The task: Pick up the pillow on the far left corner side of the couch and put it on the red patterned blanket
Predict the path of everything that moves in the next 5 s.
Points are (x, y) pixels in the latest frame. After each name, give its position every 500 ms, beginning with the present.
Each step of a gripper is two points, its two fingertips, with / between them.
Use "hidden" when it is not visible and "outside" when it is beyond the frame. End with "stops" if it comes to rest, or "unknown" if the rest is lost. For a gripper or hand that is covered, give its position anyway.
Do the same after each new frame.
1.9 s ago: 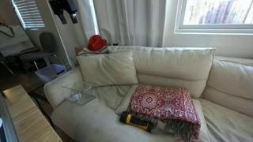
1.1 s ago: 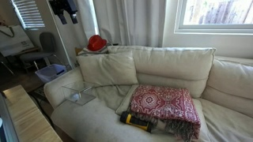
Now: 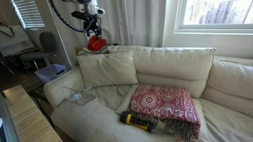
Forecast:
cream rectangular pillow: (108, 69) (108, 69) (108, 69) (108, 69) (108, 69) (108, 69) (108, 68) (108, 66) (109, 64) (111, 59) (113, 54)
gripper: (98, 40)/(89, 37) (102, 45)/(95, 41) (103, 46)/(97, 41) (102, 54)/(99, 49) (102, 56)/(100, 51) (101, 60)/(100, 56) (100, 60)/(100, 58) (101, 58)/(101, 57) (104, 50)/(103, 49) (107, 40)/(107, 39) (109, 33)/(109, 32)

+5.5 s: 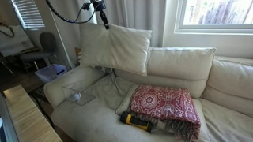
cream rectangular pillow: (115, 49) (122, 51) (130, 54) (136, 58) (142, 66) (146, 68) (142, 75) (153, 77) (154, 82) stops
gripper: (108, 29)/(108, 28) (110, 30)/(109, 30) (121, 31)/(121, 31) (129, 30)/(129, 31) (136, 36)/(135, 36) (139, 38)/(139, 39) (138, 49)/(137, 50) (144, 52)/(143, 53) (147, 53)/(146, 54) (152, 40)/(151, 44) (150, 29)/(147, 33)

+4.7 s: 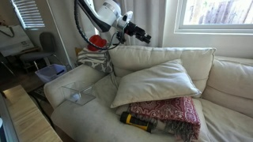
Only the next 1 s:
gripper: (151, 38)/(150, 42) (147, 22)/(145, 27) (132, 10)/(132, 12)

